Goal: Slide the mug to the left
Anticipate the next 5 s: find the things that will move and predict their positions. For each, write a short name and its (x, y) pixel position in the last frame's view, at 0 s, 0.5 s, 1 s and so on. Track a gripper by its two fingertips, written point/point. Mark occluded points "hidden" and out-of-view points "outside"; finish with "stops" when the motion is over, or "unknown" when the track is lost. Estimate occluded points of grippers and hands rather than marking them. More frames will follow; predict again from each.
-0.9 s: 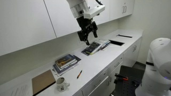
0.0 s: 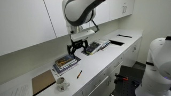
white printed mug: (62, 85) (62, 85) (62, 85) (62, 85) (62, 85) (62, 85) (62, 85) (62, 85) (59, 91) hidden hidden
robot gripper: (74, 58)/(85, 52) (70, 64)/(81, 60) (65, 70)/(76, 67) (65, 72)/(75, 69) (63, 78)/(73, 75) (62, 82)/(72, 79) (64, 83)/(70, 81) (66, 83)/(67, 82) (62, 89)/(64, 88) (56, 94)/(57, 93) (52, 93)/(57, 91)

